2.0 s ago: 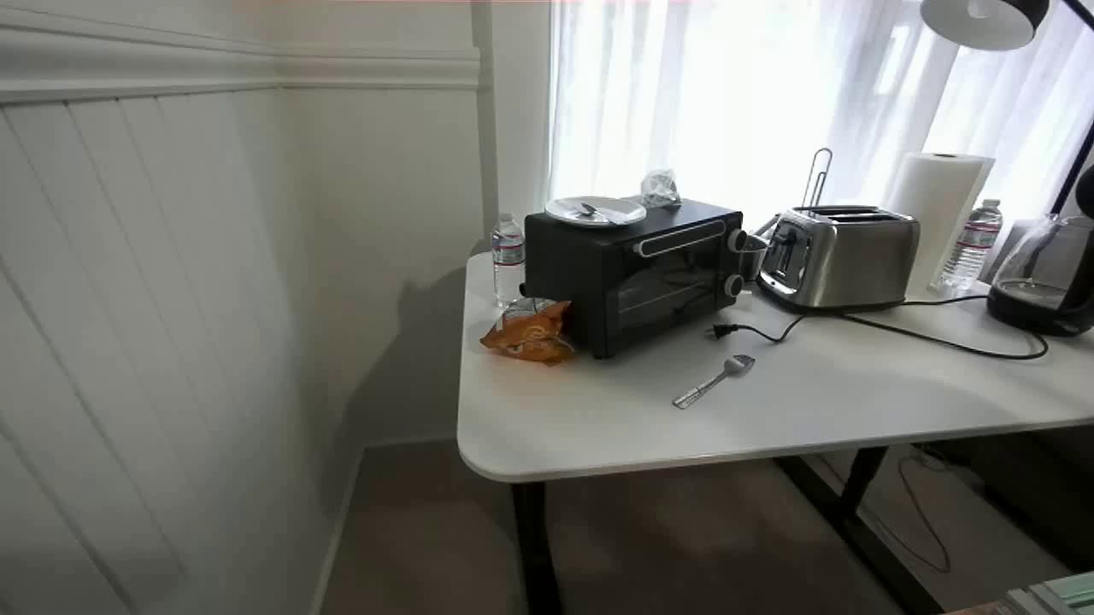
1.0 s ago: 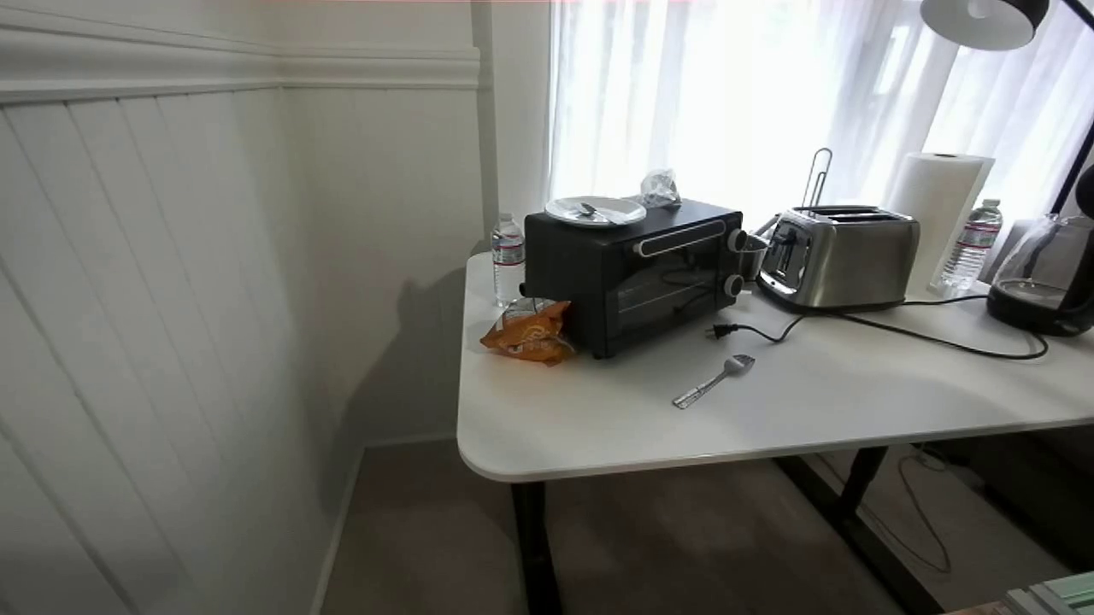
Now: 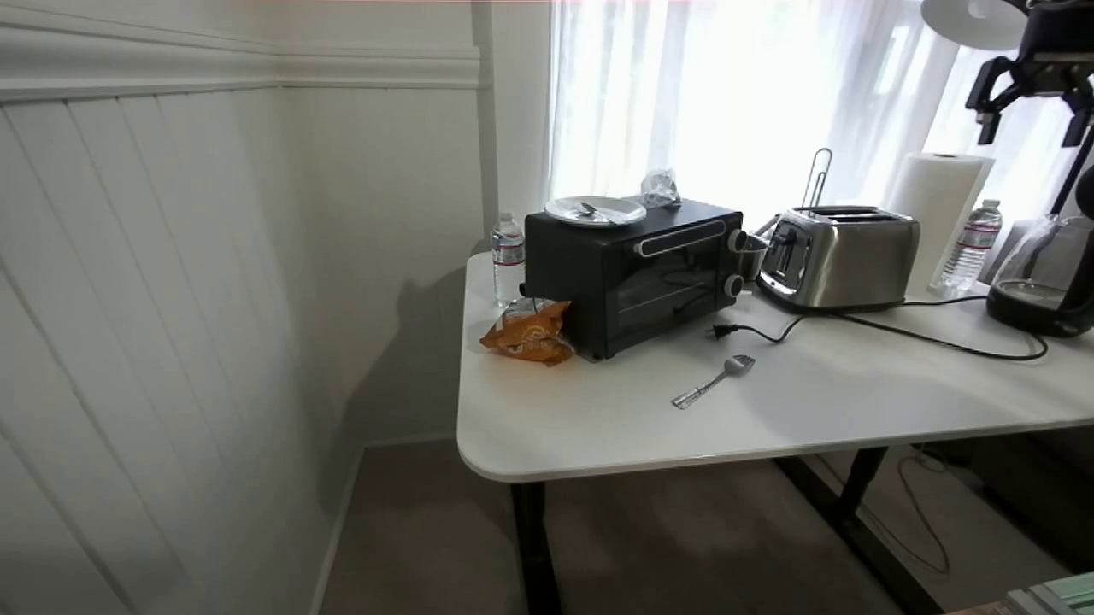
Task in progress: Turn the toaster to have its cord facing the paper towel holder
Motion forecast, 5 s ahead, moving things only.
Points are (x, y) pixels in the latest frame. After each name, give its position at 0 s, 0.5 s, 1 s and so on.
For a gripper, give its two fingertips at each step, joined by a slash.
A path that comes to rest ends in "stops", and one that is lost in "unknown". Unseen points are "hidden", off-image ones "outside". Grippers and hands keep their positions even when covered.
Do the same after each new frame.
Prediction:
gripper: (1063, 151)/(991, 147) (969, 158)/(905, 146) (945, 159)/(886, 145) (922, 166)/(863, 153) (872, 180)/(825, 168) (854, 197)/(817, 185) (842, 203)/(810, 191) (836, 212)/(807, 200) (836, 220)/(812, 211) stops

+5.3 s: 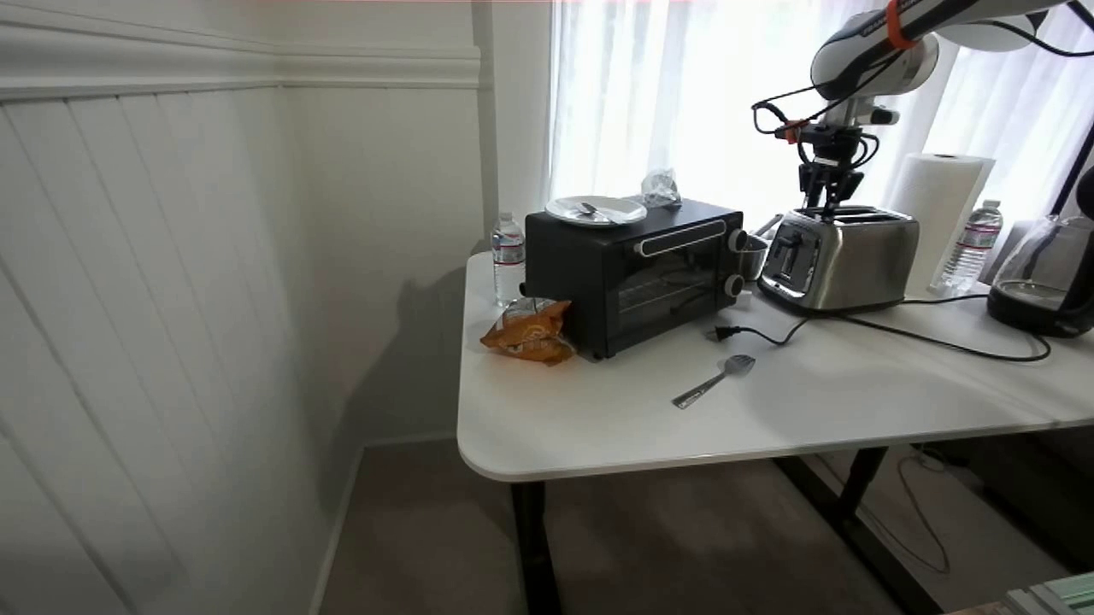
silver two-slot toaster: (839, 260) (844, 258) (858, 258) (864, 260) (868, 263) (868, 268) (867, 270) (873, 268) stops
gripper: (827, 219)/(813, 215) (830, 218)/(813, 214) (845, 216)/(823, 213) (857, 214)/(833, 213) (852, 218)/(829, 217) (852, 228)/(828, 227) (851, 230)/(827, 229) (858, 228)/(836, 229) (865, 228)/(844, 229) (864, 228)/(846, 229) (873, 230)/(855, 232)

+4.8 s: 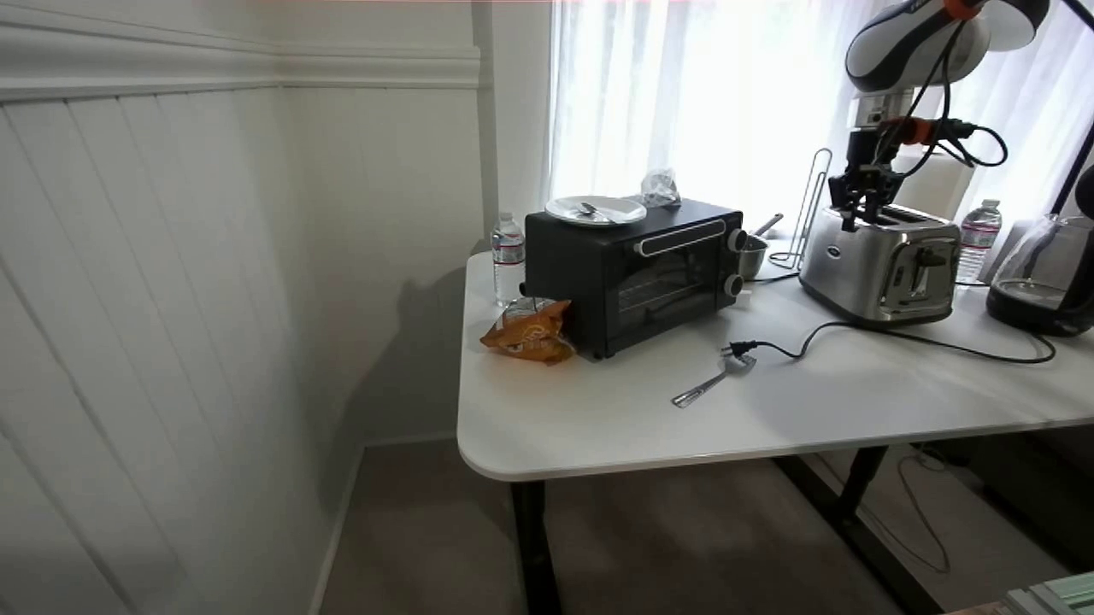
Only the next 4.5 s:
gripper: (869, 229)/(850, 231) (878, 230)/(861, 233) (880, 230)/(863, 233) (876, 232)/(858, 232) (873, 234)/(854, 233) (866, 226)/(847, 224) (869, 223)/(849, 223) (879, 213)/(844, 215) (916, 195)/(865, 201) (942, 174)/(890, 178)

